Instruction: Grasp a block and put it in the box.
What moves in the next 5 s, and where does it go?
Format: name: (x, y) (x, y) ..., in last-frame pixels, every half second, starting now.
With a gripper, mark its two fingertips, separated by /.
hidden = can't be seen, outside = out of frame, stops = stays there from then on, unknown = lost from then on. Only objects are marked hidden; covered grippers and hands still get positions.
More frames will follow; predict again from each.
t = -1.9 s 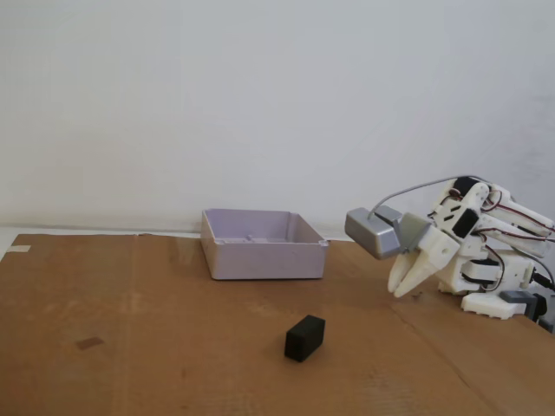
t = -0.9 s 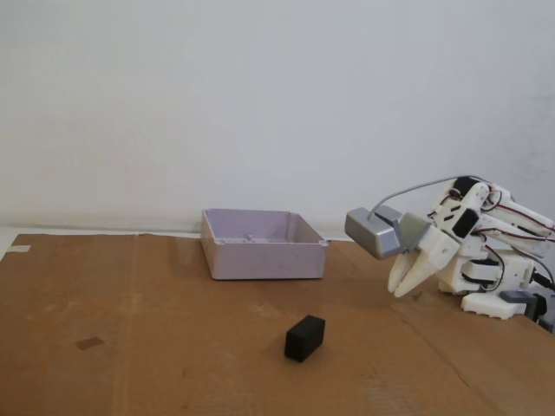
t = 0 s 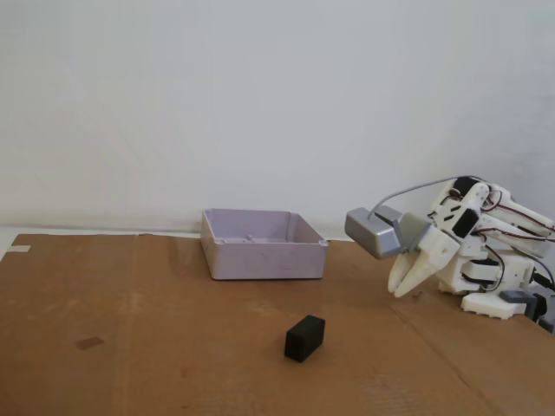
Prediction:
gripper: (391, 294)/(387, 291) (391, 294)/(387, 291) (391, 294)/(387, 291) (391, 294)/(387, 291) (391, 294)/(387, 291) (390, 294)/(386, 291) (391, 281)/(387, 278) (381, 251)/(377, 248) (365, 232)/(361, 229) (356, 238)/(352, 236) (351, 252)/(346, 249)

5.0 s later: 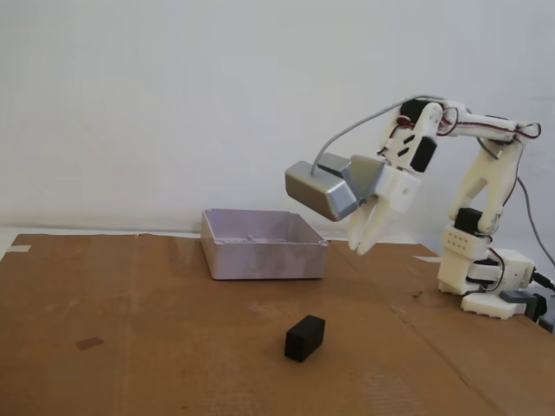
gripper: (351, 252)/(346, 249) (339, 248)/(335, 246) (313, 246)/(309, 243) (320, 272)/(316, 269) (322, 277)/(318, 275) (312, 295)/(308, 294) (308, 298)/(304, 296) (307, 299)/(286, 291) (315, 305)/(292, 296) (319, 319)/(290, 311) (324, 328)/(293, 323)

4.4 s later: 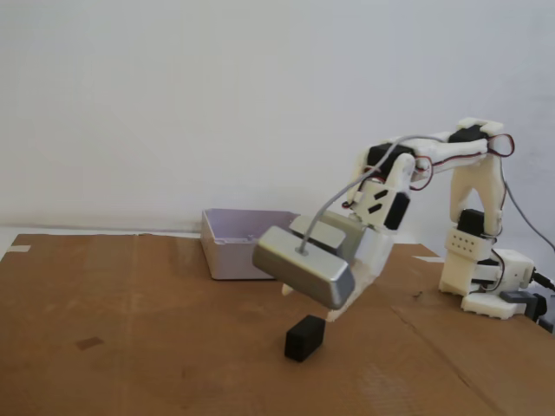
gripper: (316, 318)/(290, 311) (323, 327)/(292, 322) (324, 339)/(293, 337) (324, 338)/(291, 339) (318, 346)/(282, 348) (314, 345)/(275, 346) (314, 345)/(274, 345) (307, 353)/(265, 350) (310, 356)/(268, 354) (309, 358)/(294, 357) (309, 357)/(298, 357)

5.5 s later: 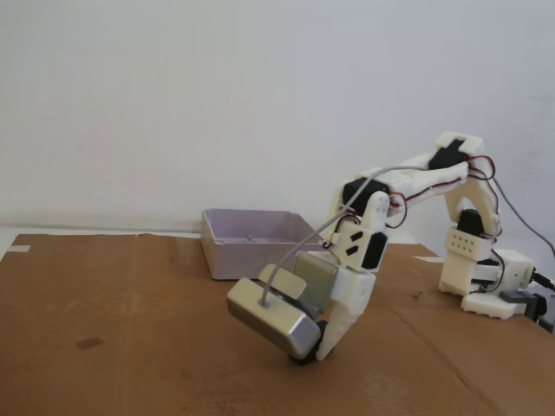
black block: (309, 341) (309, 341) (308, 335) (304, 306) (293, 270) (278, 229) (263, 189) (264, 182) (266, 196) (264, 210) (265, 223)
gripper: (309, 357)/(298, 357) (309, 357)/(298, 357) (309, 354)/(298, 353) (307, 331)/(296, 328) (282, 275)/(272, 268) (256, 214)/(247, 205) (248, 184)/(240, 175) (253, 182)/(246, 173) (264, 209)/(257, 201) (254, 220)/(248, 212) (258, 226)/(251, 219)

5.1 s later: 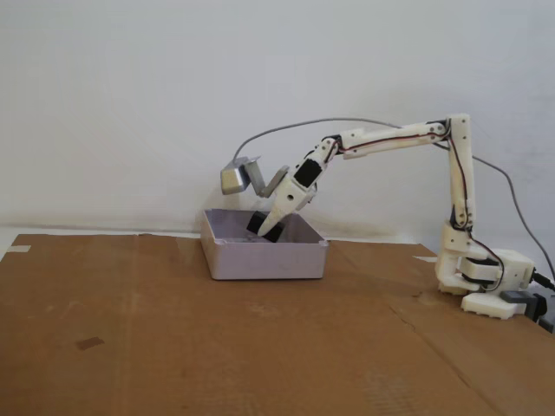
black block: (265, 226) (265, 241) (264, 240) (265, 244) stops
gripper: (258, 230)/(251, 223) (257, 246)/(250, 239) (256, 245)/(249, 238) (258, 250)/(251, 244) (259, 252)/(252, 245) (259, 252)/(238, 234) (253, 243)/(229, 219) (241, 230)/(218, 203) (239, 217)/(217, 189) (238, 173)/(221, 139) (255, 148)/(240, 109)

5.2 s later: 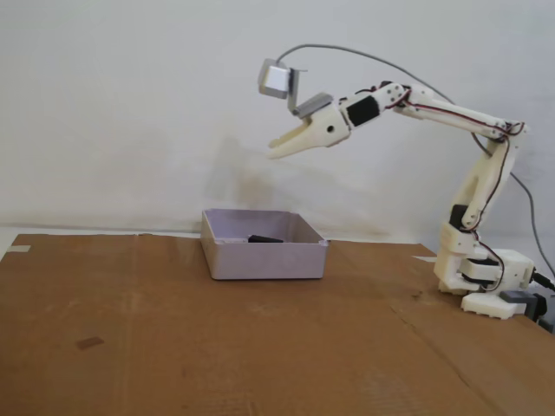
gripper: (268, 152)/(252, 113) (294, 164)/(277, 123) (321, 186)/(304, 146) (339, 202)/(324, 163) (348, 220)/(335, 180) (351, 245)/(337, 207) (351, 243)/(339, 203) (353, 247)/(339, 209) (364, 268)/(343, 235) (373, 281)/(356, 262) (390, 292)/(390, 292)

